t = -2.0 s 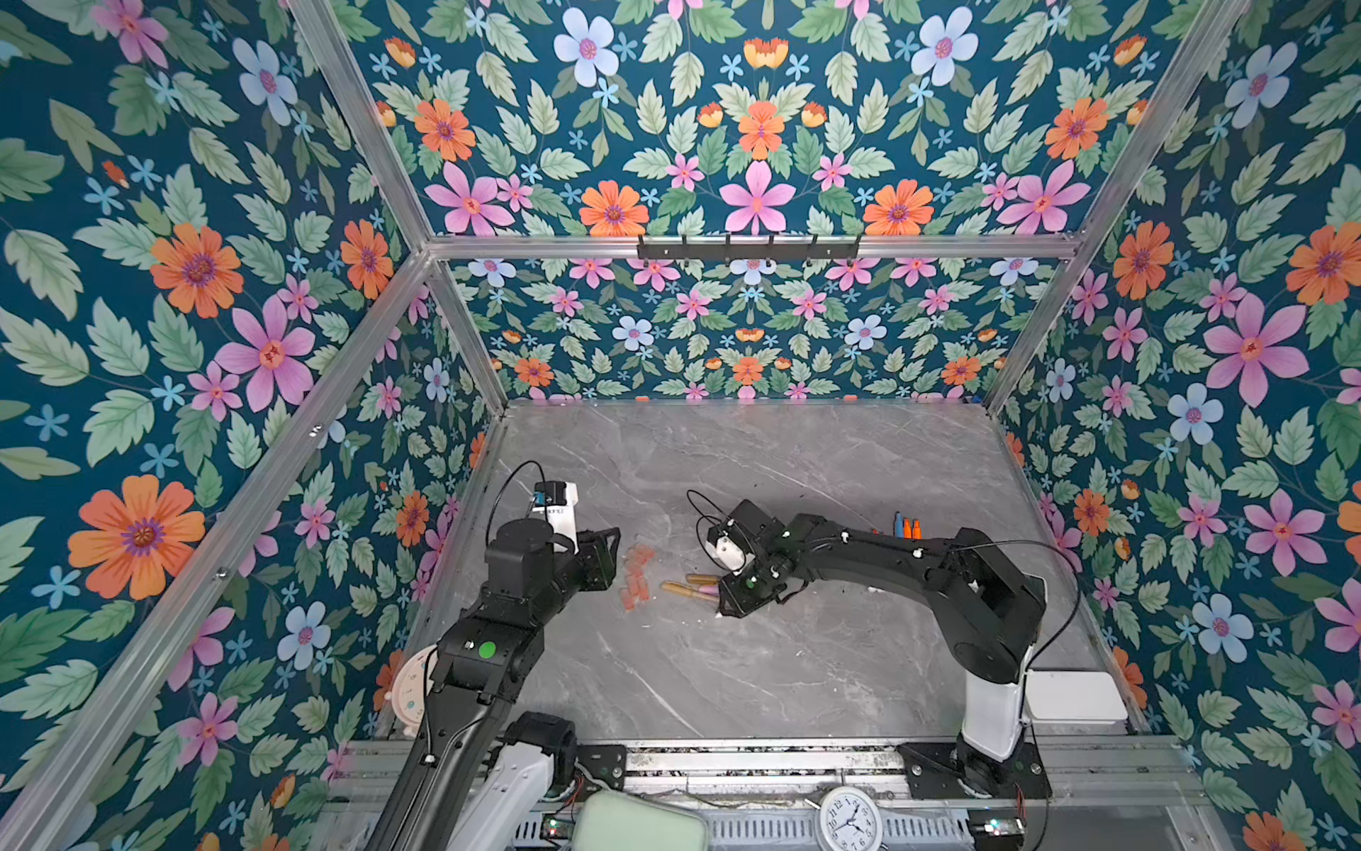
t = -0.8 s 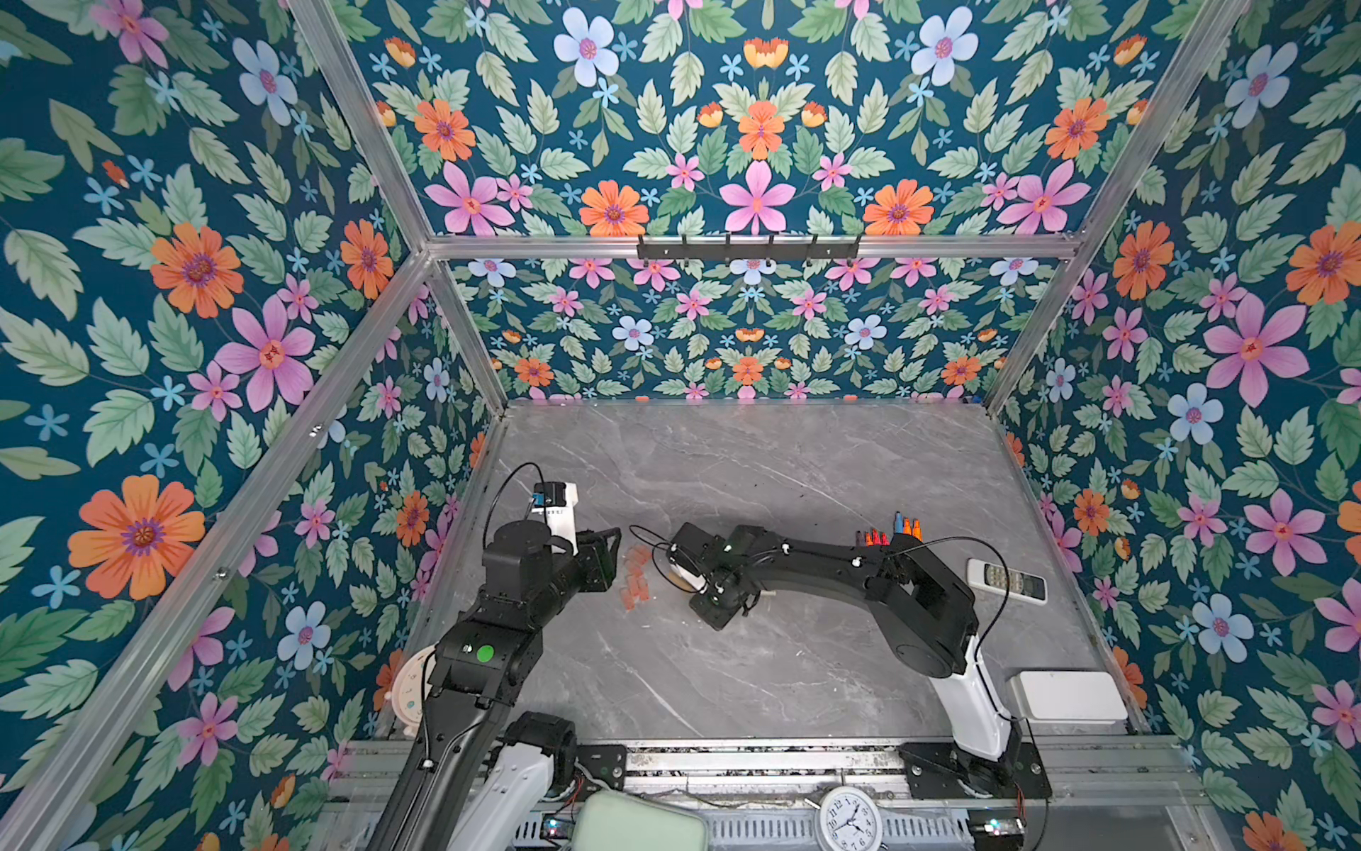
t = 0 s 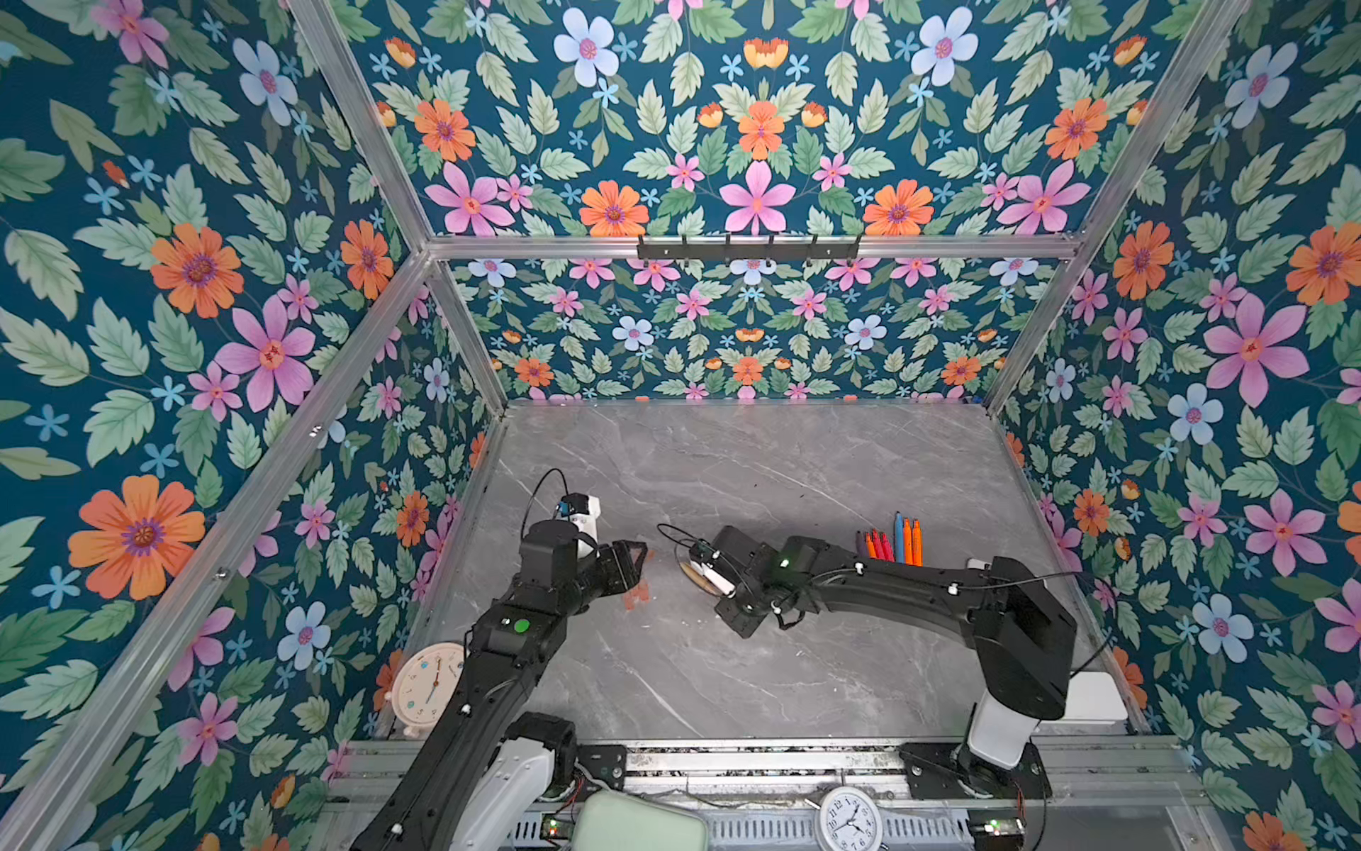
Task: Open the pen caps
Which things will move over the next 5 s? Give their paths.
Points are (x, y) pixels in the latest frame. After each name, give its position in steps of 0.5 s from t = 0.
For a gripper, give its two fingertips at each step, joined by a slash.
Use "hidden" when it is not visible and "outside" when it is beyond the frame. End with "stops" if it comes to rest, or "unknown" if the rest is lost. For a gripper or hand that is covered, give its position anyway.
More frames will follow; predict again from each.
tan pen body: (712, 589) (732, 575) (748, 576) (757, 578) (757, 576) (753, 573) (762, 578) (774, 585) (774, 584) (774, 583) hidden
tan pen cap: (693, 574) (714, 555) (732, 554) (744, 557) (735, 539) (720, 515) hidden hidden hidden hidden (632, 625)
robot's left gripper: (622, 552)/(646, 547) (685, 544)/(700, 531) (726, 541)/(739, 531) (741, 540)/(744, 538) (747, 540)/(749, 539) (733, 518)/(735, 517) (694, 483)/(697, 482) (645, 580)/(648, 578) (626, 626)/(629, 623) (617, 624)/(635, 612) (614, 571)/(630, 561)
robot's right gripper: (732, 608)/(734, 606) (755, 598)/(758, 596) (763, 600)/(765, 598) (765, 592)/(768, 590) (758, 598)/(771, 589) (749, 582)/(753, 580) (774, 619)/(777, 617) (780, 615)/(784, 612) (779, 610)/(782, 608) (793, 600)/(797, 598) (860, 590)/(865, 590)

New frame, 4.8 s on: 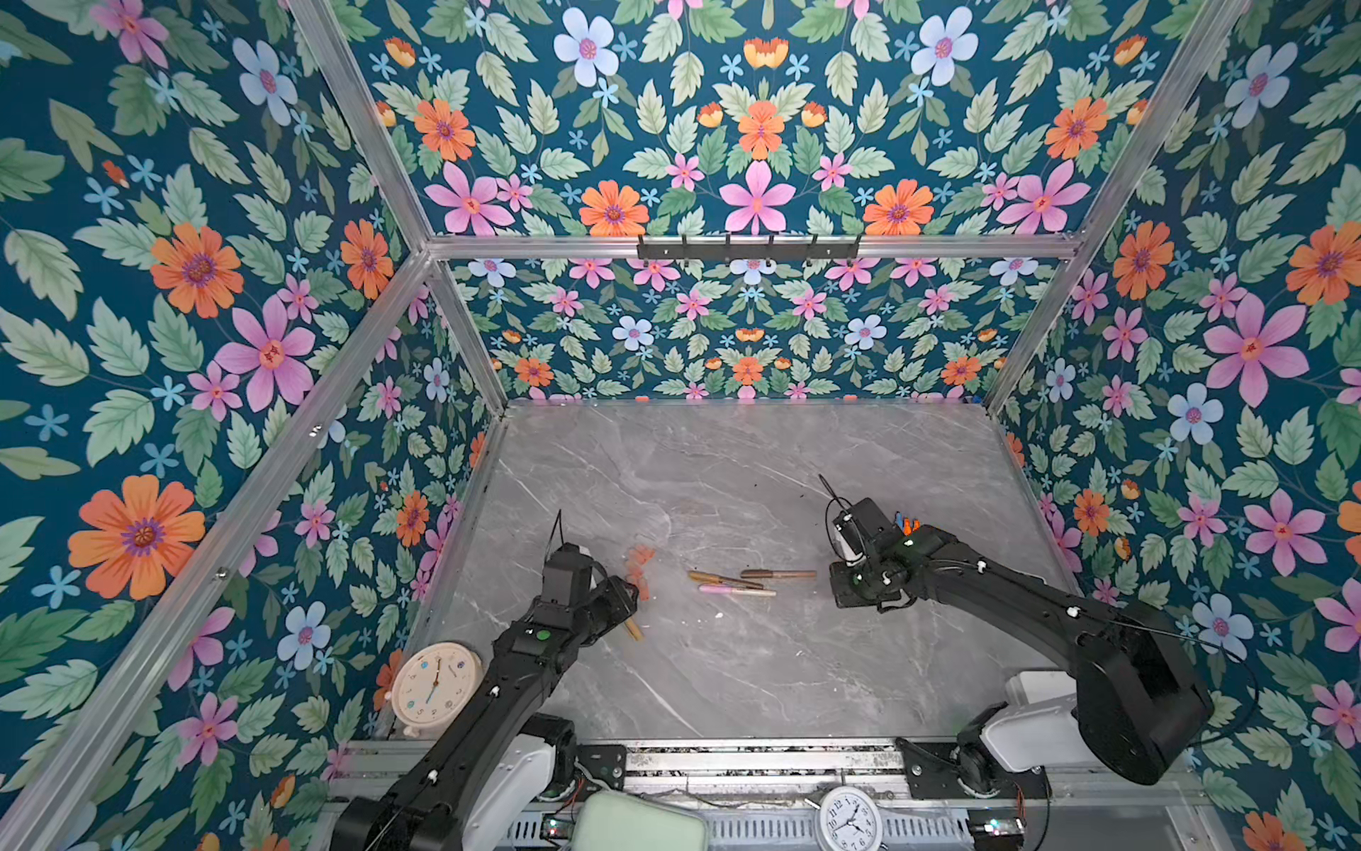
robot's left gripper: (619, 602)/(636, 591) (609, 519)/(627, 515) (614, 536)/(633, 536) stops
robot's right gripper: (840, 592)/(845, 592) (859, 590)/(863, 590) (849, 577)/(867, 577) (791, 581)/(806, 578) (744, 600)/(764, 592) (743, 604)/(763, 594) (741, 591)/(764, 581) (748, 598)/(768, 588) (741, 614)/(751, 606) stops

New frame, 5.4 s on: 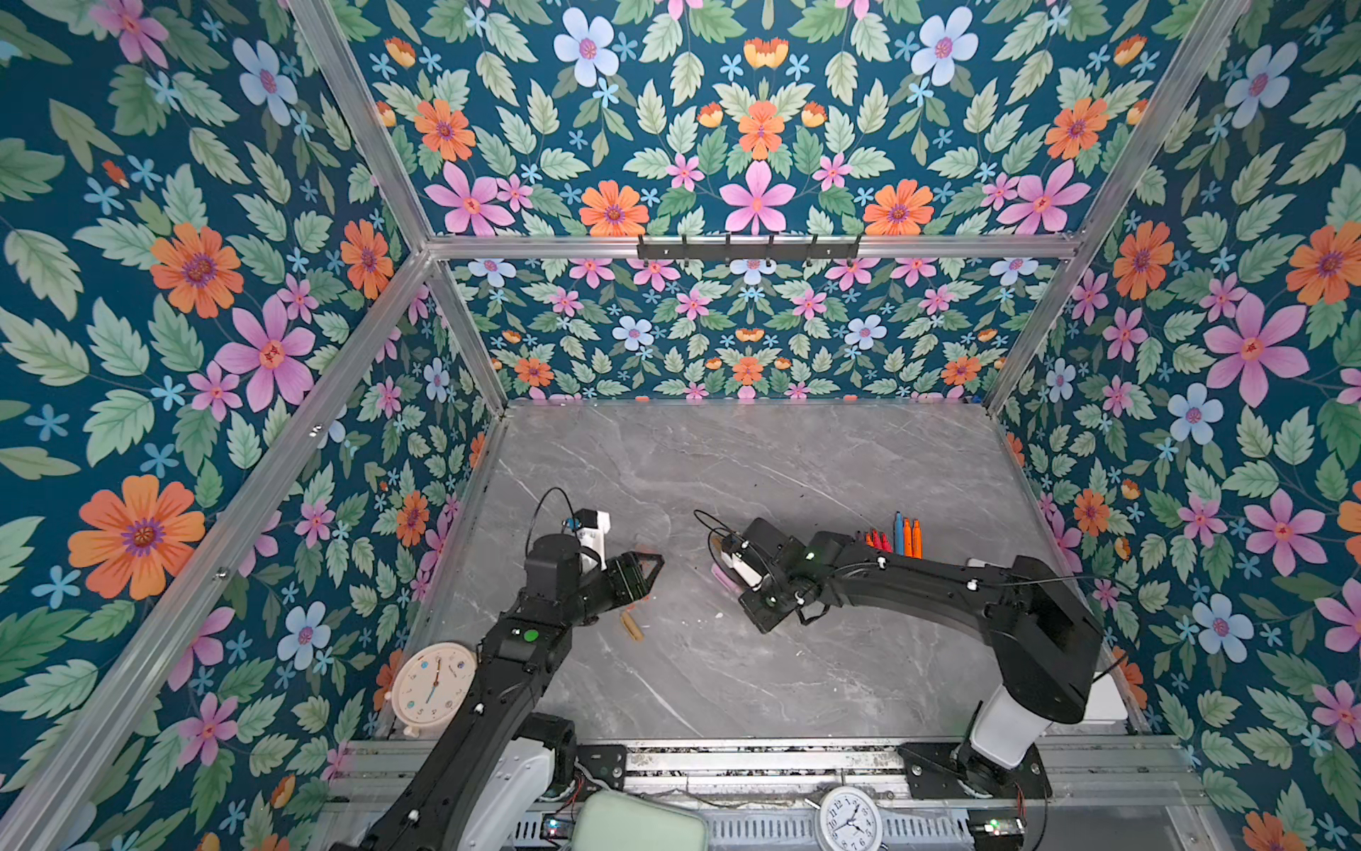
pale pink pen body: (742, 598) (743, 595) (744, 591) (743, 589) (740, 588) (737, 580) (733, 578) (746, 592) (773, 588) (791, 582) hidden
pink pen cap: (723, 581) (725, 577) (728, 573) (728, 569) (724, 566) (718, 552) (695, 520) (664, 505) (644, 548) hidden hidden
robot's left gripper: (642, 567)/(662, 559) (709, 570)/(720, 558) (719, 564)/(727, 554) (723, 565)/(729, 558) (725, 563)/(727, 562) (728, 560)/(730, 559) (704, 519)/(705, 517) (664, 489)/(665, 487) (642, 545)/(645, 544) (623, 611)/(626, 608) (619, 651)/(635, 633)
robot's right gripper: (754, 610)/(756, 608) (748, 603)/(751, 601) (751, 604)/(754, 602) (748, 605)/(750, 604) (745, 606)/(748, 603) (745, 607)/(747, 605) (722, 577)/(726, 574) (746, 621)/(750, 619) (784, 609)/(788, 608) (797, 605)/(801, 604) (803, 602)/(807, 601)

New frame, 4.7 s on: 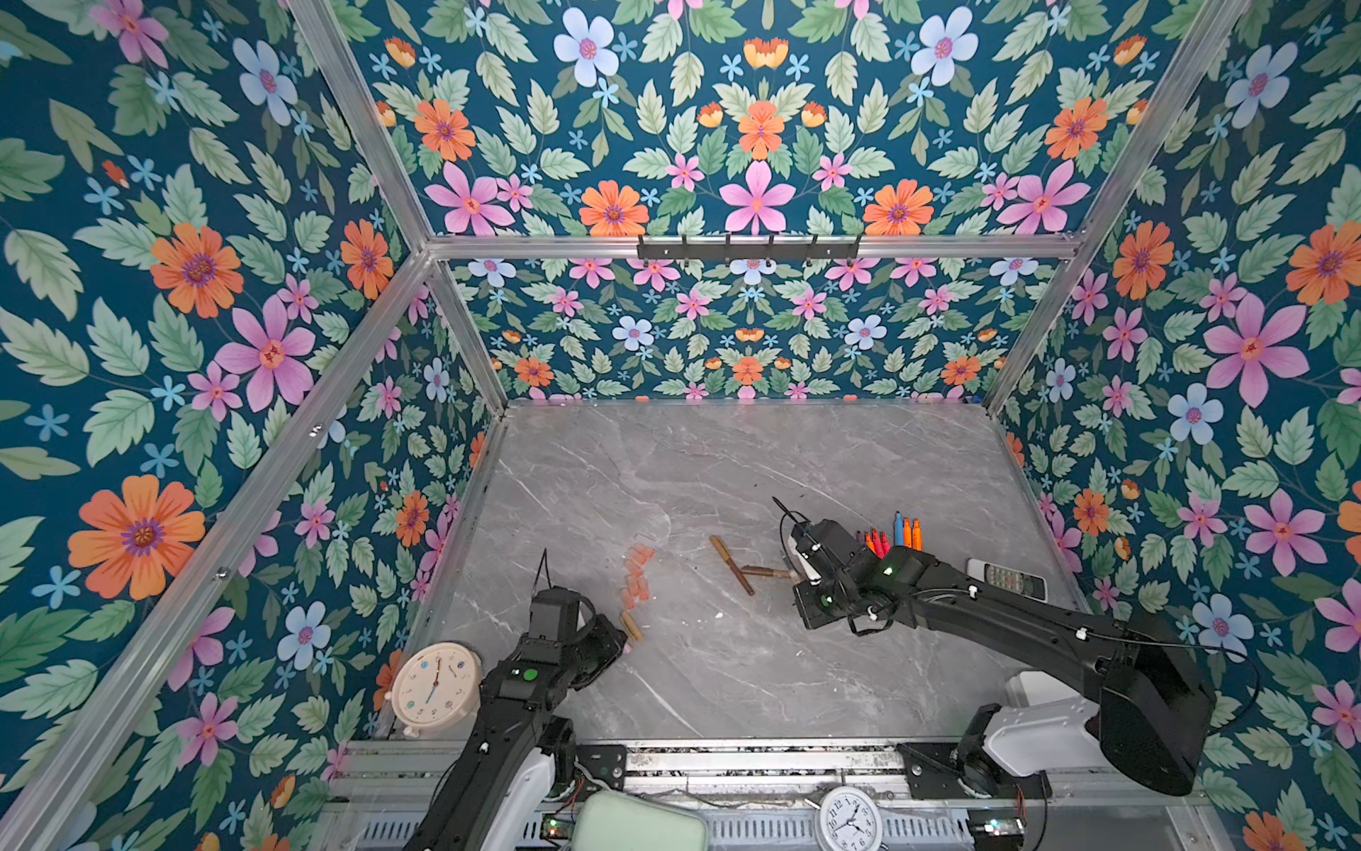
pale pink pen body: (795, 583) hidden hidden (848, 585) (847, 585) (846, 585) (846, 585) (846, 585) hidden hidden hidden
dark brown pen body: (736, 570) (736, 570) (736, 570) (736, 570) (736, 570) (736, 570) (736, 570) (735, 574) (734, 583) (732, 592) (733, 599)
robot's left gripper: (621, 640)/(624, 638) (620, 646)/(638, 628) (615, 561)/(634, 548) (597, 547)/(621, 540) (572, 537)/(600, 534) (573, 540)/(600, 536) (575, 539)/(601, 536) (572, 538)/(599, 536) (577, 539)/(605, 536) (607, 538)/(634, 535) (689, 552)/(710, 546)
robot's right gripper: (800, 604)/(804, 603) (807, 602)/(811, 600) (854, 589)/(858, 590) (849, 585)/(860, 586) (850, 580)/(862, 581) (794, 581)/(808, 580) (747, 588)/(764, 585) (741, 585)/(744, 585) (738, 594)/(741, 594) (741, 605)/(743, 604) (744, 621)/(746, 620)

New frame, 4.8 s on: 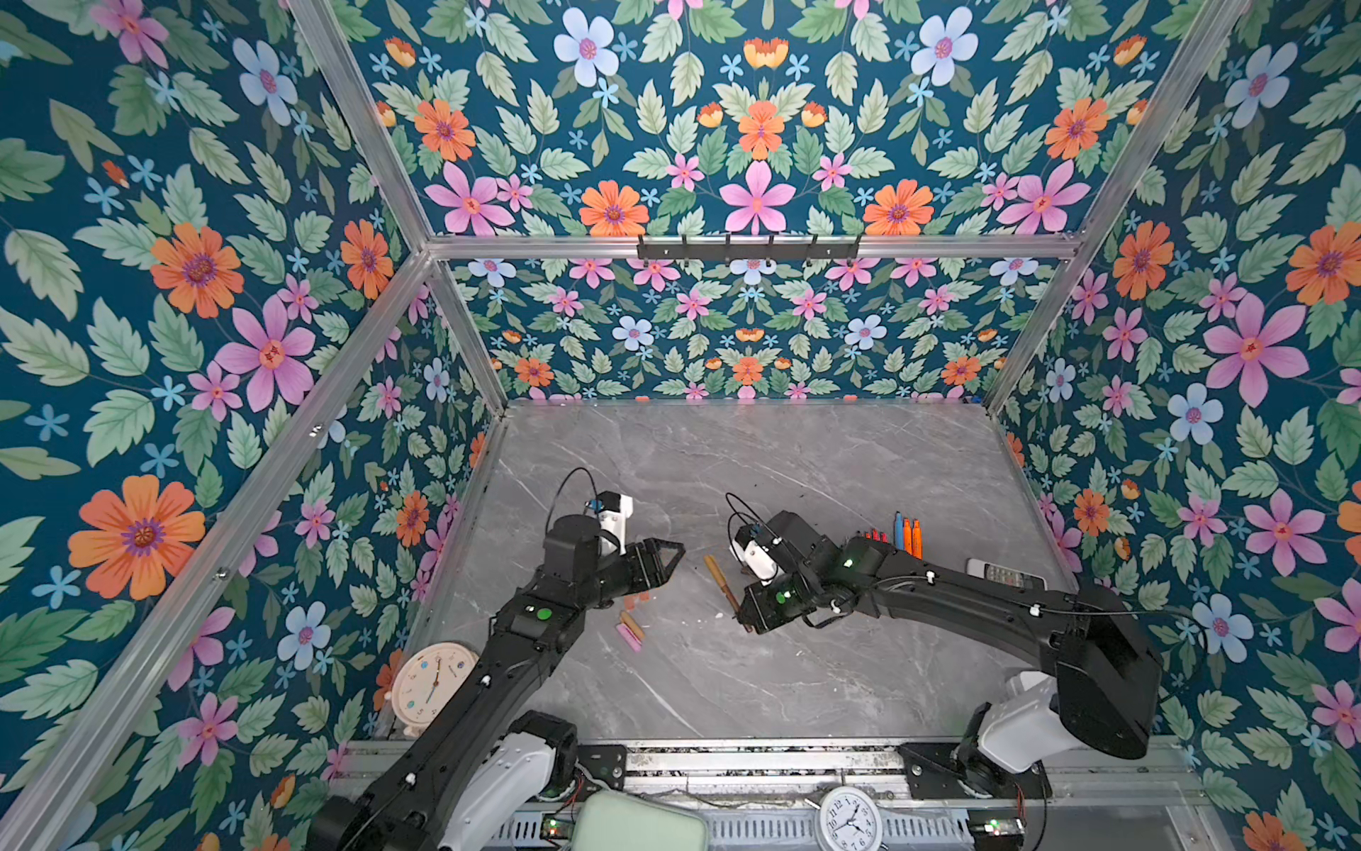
ochre pen cap: (712, 566) (719, 568) (727, 569) (736, 565) (736, 564) (736, 564) (736, 564) (736, 563) (736, 562) (710, 525) (683, 500)
robot's left gripper: (660, 554)/(683, 548) (703, 549)/(722, 542) (725, 550)/(740, 544) (730, 550)/(740, 545) (733, 552)/(741, 548) (739, 548)/(741, 548) (738, 551)/(740, 550) (738, 552)/(740, 551) (739, 553)/(742, 552) (738, 550)/(740, 550) (691, 473)/(693, 472)
robot's right gripper: (739, 616)/(742, 616) (747, 622)/(749, 621) (743, 612)/(745, 611) (749, 607)/(752, 606) (749, 608)/(751, 608) (749, 609)/(752, 609) (744, 609)/(756, 606) (742, 610)/(744, 609) (741, 609)/(743, 609) (738, 608)/(741, 608) (726, 641)/(729, 641)

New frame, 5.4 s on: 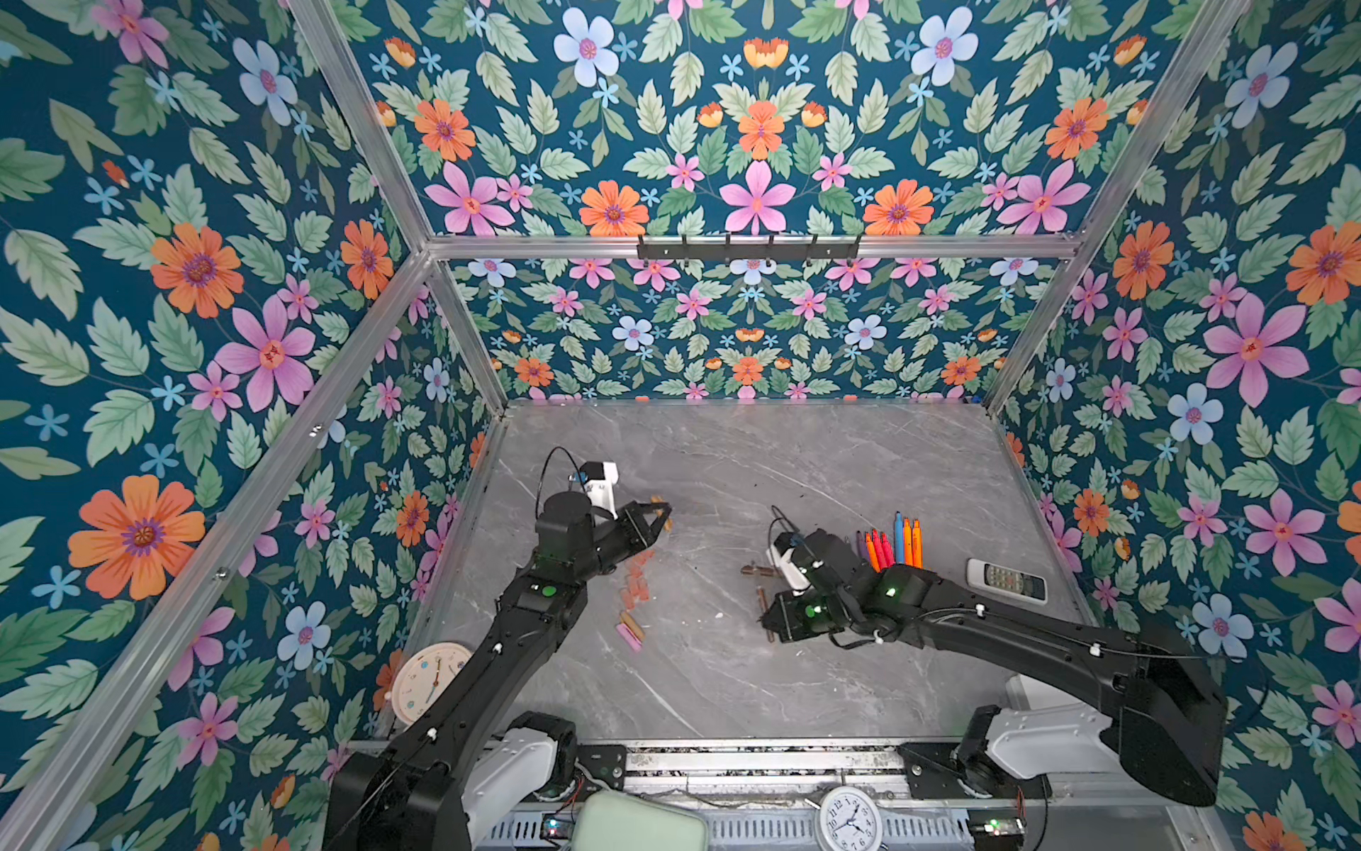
dark brown pen body: (763, 606) hidden (831, 583) stops
ochre pen cap: (661, 515) hidden hidden hidden (621, 645) stops
robot's left gripper: (666, 509)/(668, 507) (610, 589)/(613, 586) (598, 647)/(601, 644) (607, 651)/(610, 648) (613, 649)/(632, 629) (612, 649)/(635, 624) (599, 636)/(626, 613) (611, 605)/(636, 588) (625, 588)/(650, 576) (622, 585)/(649, 574) (614, 556)/(643, 548)
robot's right gripper: (764, 621)/(767, 620) (836, 595)/(839, 595) (832, 587)/(849, 589) (835, 586)/(854, 588) (834, 589)/(853, 591) (785, 593)/(817, 587) (772, 590)/(805, 577) (770, 586)/(802, 570) (764, 582)/(792, 557) (761, 570)/(770, 564) (771, 592)/(796, 580)

